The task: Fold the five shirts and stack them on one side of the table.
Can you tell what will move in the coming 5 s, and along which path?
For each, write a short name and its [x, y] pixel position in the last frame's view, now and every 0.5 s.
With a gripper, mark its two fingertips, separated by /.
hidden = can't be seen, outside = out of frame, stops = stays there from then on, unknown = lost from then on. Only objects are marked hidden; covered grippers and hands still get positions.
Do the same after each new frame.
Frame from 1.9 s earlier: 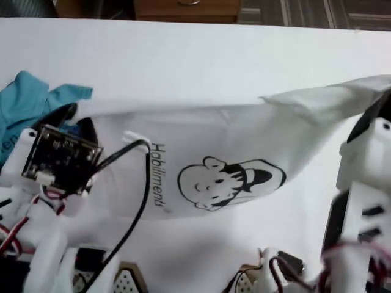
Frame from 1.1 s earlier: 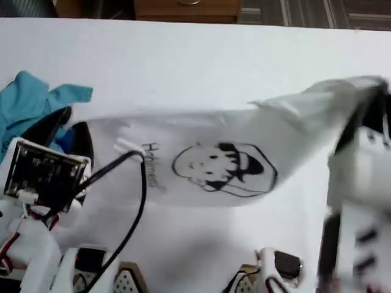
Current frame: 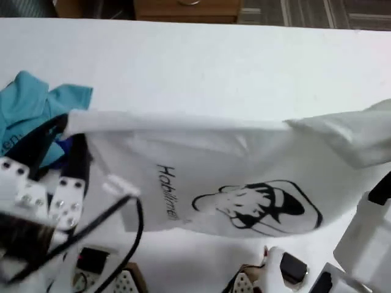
white shirt with cartoon print: [229, 172] [174, 186] [174, 188] [171, 189] [170, 189] [170, 189] [177, 181] [186, 173] stops
left gripper: [68, 115]/[78, 130] [98, 105]/[103, 115] [108, 137]/[112, 142] [97, 153]/[101, 156] [97, 156]/[101, 159] [97, 156]/[101, 159] [97, 156]/[101, 159] [99, 159]/[104, 162] [104, 164]/[109, 168] stops
right gripper: [390, 150]/[390, 168] [390, 131]/[390, 143] [313, 107]/[345, 112] [206, 159]/[226, 150] [183, 182]/[200, 171] [186, 189]/[197, 182] [209, 157]/[214, 154] [226, 119]/[233, 116] [210, 131]/[221, 126] [201, 118]/[217, 113] [191, 123]/[206, 117]

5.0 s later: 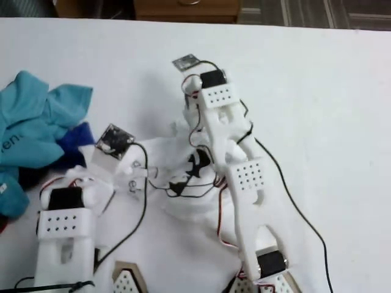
white shirt with cartoon print: [186, 176] [186, 176] [186, 176] [186, 172] [186, 168] [185, 182] [180, 188] [183, 187] [181, 186] [184, 185] [186, 185]
left gripper: [105, 167]/[110, 171] [105, 167]/[110, 171] [105, 167]/[110, 171] [103, 165]/[108, 168] [101, 162]/[106, 166] [93, 150]/[98, 154] [94, 154]/[99, 157] [93, 153]/[98, 157] [89, 153]/[94, 157] [84, 154]/[89, 158] [82, 154]/[87, 158]
right gripper: [191, 123]/[206, 117] [193, 116]/[202, 113] [197, 120]/[202, 117] [202, 107]/[207, 104] [207, 94]/[213, 92] [205, 144]/[211, 141] [206, 188]/[212, 184] [215, 177]/[229, 169] [200, 178]/[209, 173] [211, 161]/[216, 158] [223, 157]/[228, 154]

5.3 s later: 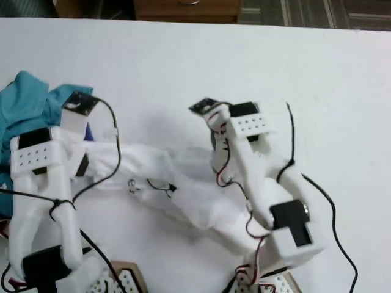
white shirt with cartoon print: [186, 186] [188, 170] [189, 155] [191, 139] stops
left gripper: [82, 154]/[87, 158] [85, 152]/[90, 156] [88, 150]/[93, 154] [90, 148]/[95, 152] stops
right gripper: [220, 168]/[225, 165] [227, 146]/[234, 143] [235, 123]/[242, 120] [242, 100]/[250, 98] [224, 124]/[237, 119] [214, 140]/[228, 134] [214, 144]/[229, 139] [218, 143]/[233, 139] [224, 138]/[237, 134] [227, 136]/[240, 132] [227, 136]/[240, 132]

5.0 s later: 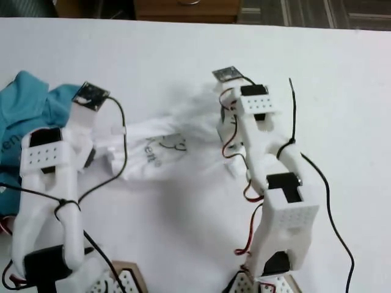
white shirt with cartoon print: [191, 139] [191, 139] [191, 139] [192, 139] [198, 136] [205, 133] [210, 132] [219, 148] [224, 177] [214, 170] [204, 163]
left gripper: [90, 147]/[95, 151] [90, 147]/[95, 151] [90, 147]/[95, 151] [90, 147]/[95, 151] [81, 129]/[87, 134] [73, 110]/[80, 117] [61, 94]/[71, 105] [51, 105]/[62, 116] [50, 119]/[62, 130] [64, 110]/[74, 120] [78, 102]/[86, 109]
right gripper: [227, 136]/[240, 132] [226, 141]/[239, 137] [227, 142]/[238, 138] [233, 139]/[238, 137] [271, 104]/[277, 104] [309, 69]/[317, 70] [346, 48]/[356, 50] [384, 69]/[390, 72] [384, 136]/[384, 139] [348, 106]/[352, 108] [312, 76]/[319, 78]

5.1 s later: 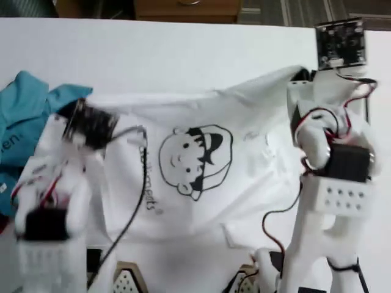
white shirt with cartoon print: [202, 162] [201, 156] [200, 152] [199, 154] [201, 161] [202, 172] [204, 180] stops
left gripper: [81, 100]/[89, 107] [101, 93]/[107, 98] [117, 89]/[121, 92] [119, 96]/[123, 100] [119, 115]/[123, 119] [119, 160]/[123, 165] [121, 186]/[126, 190] [117, 175]/[125, 185] [106, 149]/[121, 168] [122, 139]/[131, 157] [120, 135]/[124, 142]
right gripper: [305, 70]/[312, 71] [281, 72]/[287, 71] [260, 76]/[266, 74] [256, 89]/[262, 87] [265, 110]/[271, 108] [271, 180]/[277, 176] [280, 216]/[285, 212] [284, 213]/[294, 206] [285, 198]/[302, 188] [259, 158]/[278, 152] [258, 142]/[266, 139]

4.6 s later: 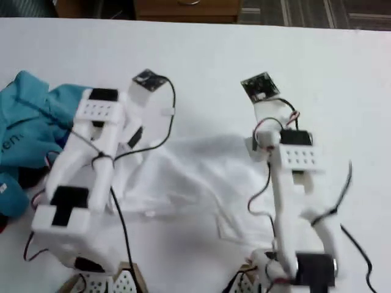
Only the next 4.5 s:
white shirt with cartoon print: [205, 181] [204, 178] [203, 169] [203, 167] [203, 167] [203, 167] [202, 168] stops
left gripper: [125, 137]/[133, 154] [119, 135]/[122, 139] [119, 116]/[124, 126] [116, 117]/[122, 129] [119, 148]/[127, 162] [115, 166]/[124, 180] [112, 167]/[120, 177] [116, 169]/[121, 173] stops
right gripper: [254, 150]/[273, 145] [258, 140]/[264, 138] [262, 124]/[273, 121] [267, 111]/[283, 109] [256, 121]/[272, 117] [225, 170]/[241, 161] [215, 202]/[229, 193] [222, 209]/[231, 202] [222, 206]/[228, 202] [219, 200]/[224, 197]

